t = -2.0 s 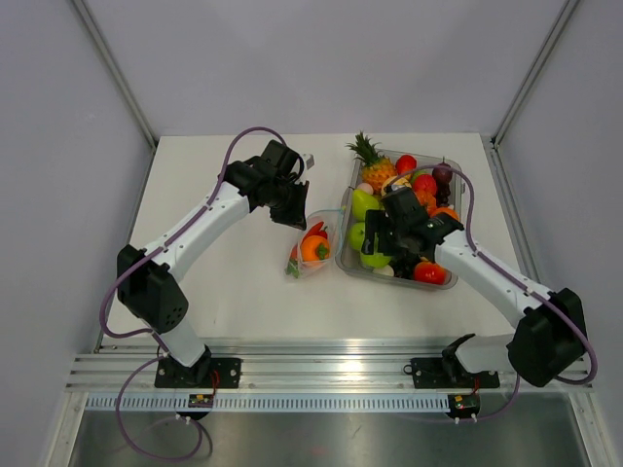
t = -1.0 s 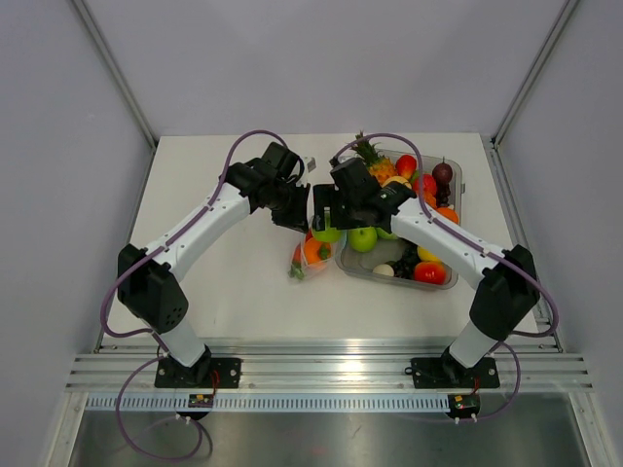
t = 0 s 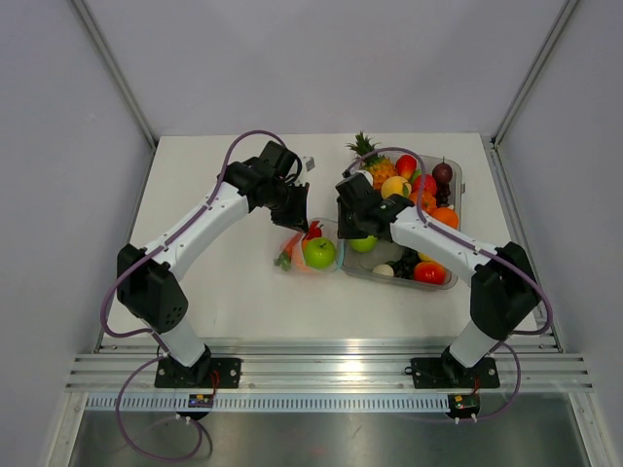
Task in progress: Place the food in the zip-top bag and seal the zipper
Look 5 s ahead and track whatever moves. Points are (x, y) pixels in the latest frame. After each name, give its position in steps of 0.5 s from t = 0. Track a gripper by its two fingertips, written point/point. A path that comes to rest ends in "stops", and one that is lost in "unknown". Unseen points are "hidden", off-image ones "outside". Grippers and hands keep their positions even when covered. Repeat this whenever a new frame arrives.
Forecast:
red chili pepper: (309, 236) (309, 233) (316, 233) (317, 239) (319, 240) (315, 239) (305, 239) (289, 236) stops
carrot with green leaves: (290, 249) (292, 240) (300, 236) (302, 246) (302, 252) (298, 252) (291, 248) (279, 243) stops
robot's left gripper: (308, 230)/(308, 230) (301, 224)/(301, 224) (303, 218)/(303, 218) (297, 218)/(297, 218) (297, 221)/(297, 221) (302, 229)/(302, 229) stops
robot's right gripper: (340, 233)/(346, 233) (341, 228)/(341, 228) (333, 234)/(333, 234) (332, 226)/(332, 226) (331, 222)/(337, 223) (322, 236)/(335, 233) (315, 260)/(324, 257) (315, 243)/(327, 241) (318, 248)/(330, 247) (320, 249)/(327, 249) (322, 248)/(322, 248)

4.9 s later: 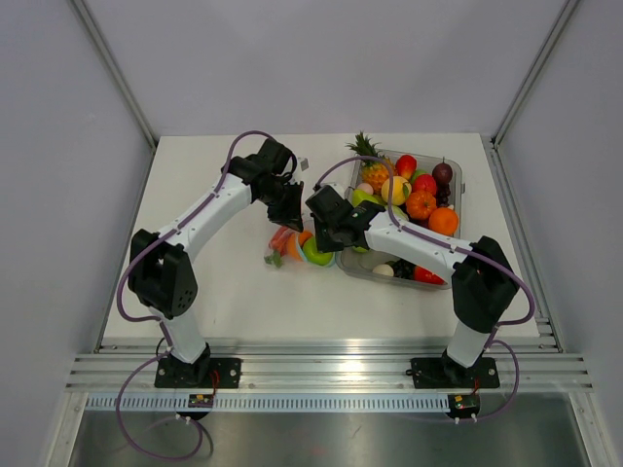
clear zip-top bag with blue zipper: (304, 242) (304, 241) (305, 241) (305, 240) (313, 239) (316, 238) (311, 243) (312, 243) (308, 242) (305, 248) (300, 257)
green apple: (317, 251) (323, 240) (384, 247) (388, 249) stops
orange bell pepper: (300, 245) (299, 244) (299, 244) (300, 244) (314, 247) (318, 241) (314, 248) (314, 248) (308, 250) (304, 249) (302, 251)
red chili pepper: (286, 236) (285, 236) (285, 236) (286, 236) (309, 239) (315, 235) (309, 242) (310, 243) (304, 247) (308, 253) (316, 261)
carrot with green leaves: (278, 243) (278, 243) (278, 243) (279, 243) (298, 247) (309, 245) (303, 249) (303, 250) (298, 250) (300, 258) (307, 268)
robot's left gripper: (302, 229)/(302, 229) (302, 229)/(302, 229) (303, 229)/(303, 229) (303, 227)/(303, 227) (297, 220)/(297, 220) (277, 209)/(300, 215) (302, 228)/(325, 238) (317, 230)/(332, 236) (318, 240)/(326, 242) (315, 240)/(315, 240) (307, 238)/(307, 238)
robot's right gripper: (322, 248)/(322, 248) (325, 238)/(325, 238) (374, 230)/(385, 231) (338, 226)/(357, 225) (328, 223)/(328, 223) (323, 212)/(323, 212) (321, 217)/(321, 217) (324, 217)/(324, 217) (321, 218)/(321, 218) (320, 215)/(325, 217) (340, 214)/(351, 209)

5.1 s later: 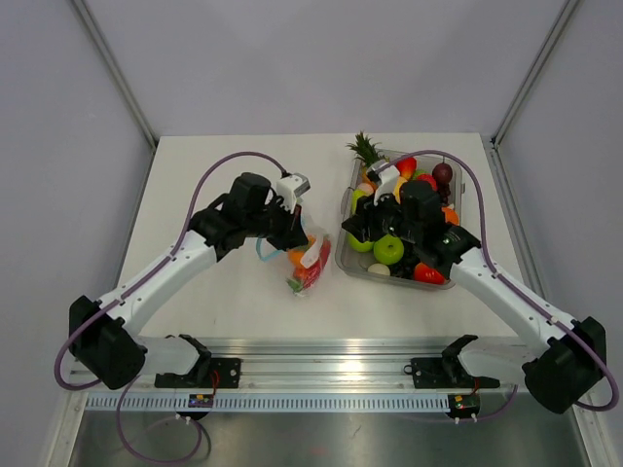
clear zip-top bag with blue zipper: (299, 258) (295, 255) (301, 262) (301, 264) (297, 262) (293, 226) (308, 234) (308, 238) (309, 241) (310, 244) (312, 246)
orange bell pepper: (302, 251) (300, 253) (304, 262) (304, 265) (301, 261) (289, 231) (293, 242) (293, 249) (296, 252) (299, 254) (303, 258)
red chili pepper: (317, 262) (317, 262) (325, 271) (324, 274) (321, 270) (318, 225) (320, 253) (321, 258) (325, 260) (329, 262) (334, 265)
carrot with green leaves: (308, 270) (302, 271) (307, 283) (306, 286) (303, 281) (312, 221) (317, 249) (319, 253) (323, 255) (326, 257) (330, 260)
robot's left gripper: (308, 241)/(308, 241) (304, 252)/(304, 252) (305, 260)/(305, 260) (306, 262)/(306, 262) (305, 262)/(305, 262) (281, 208)/(295, 226) (289, 179)/(300, 194) (303, 199)/(309, 213) (306, 204)/(310, 218) stops
robot's right gripper: (343, 223)/(354, 217) (335, 216)/(342, 205) (330, 221)/(329, 211) (311, 228)/(306, 218) (305, 224)/(305, 224) (304, 208)/(304, 208) (306, 209)/(306, 209) (306, 214)/(306, 214) (308, 219)/(308, 219) stops

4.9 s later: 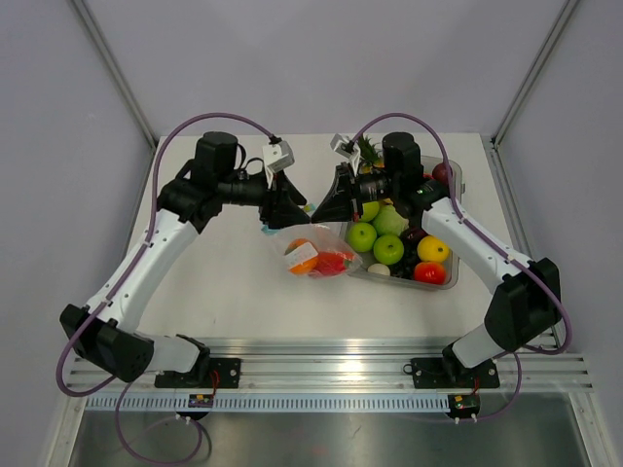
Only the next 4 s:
clear zip-top bag with blue zipper: (311, 246) (311, 241) (310, 236) (320, 222) (331, 203) (340, 189) (332, 195) (301, 208) (272, 212)
orange bell pepper: (302, 257) (303, 251) (303, 243) (315, 230) (328, 213) (338, 202) (327, 213) (289, 220) (266, 220)
red chili pepper: (333, 264) (333, 256) (333, 245) (342, 229) (354, 207) (363, 191) (357, 206) (314, 228) (279, 224)
carrot with green leaves: (329, 259) (332, 250) (334, 238) (343, 221) (353, 201) (360, 185) (351, 200) (306, 226) (268, 227)
robot's left gripper: (307, 202)/(311, 218) (313, 209)/(314, 214) (314, 209)/(314, 210) (309, 209)/(309, 209) (303, 210)/(303, 210) (296, 220)/(297, 220) (282, 223)/(282, 223) (255, 209)/(255, 209) (233, 205)/(263, 211)
robot's right gripper: (311, 219)/(311, 219) (311, 219)/(311, 219) (312, 214)/(312, 214) (318, 204)/(318, 204) (326, 187)/(326, 187) (348, 151)/(348, 151) (340, 147)/(345, 142) (340, 139)/(353, 135) (345, 156)/(368, 156)

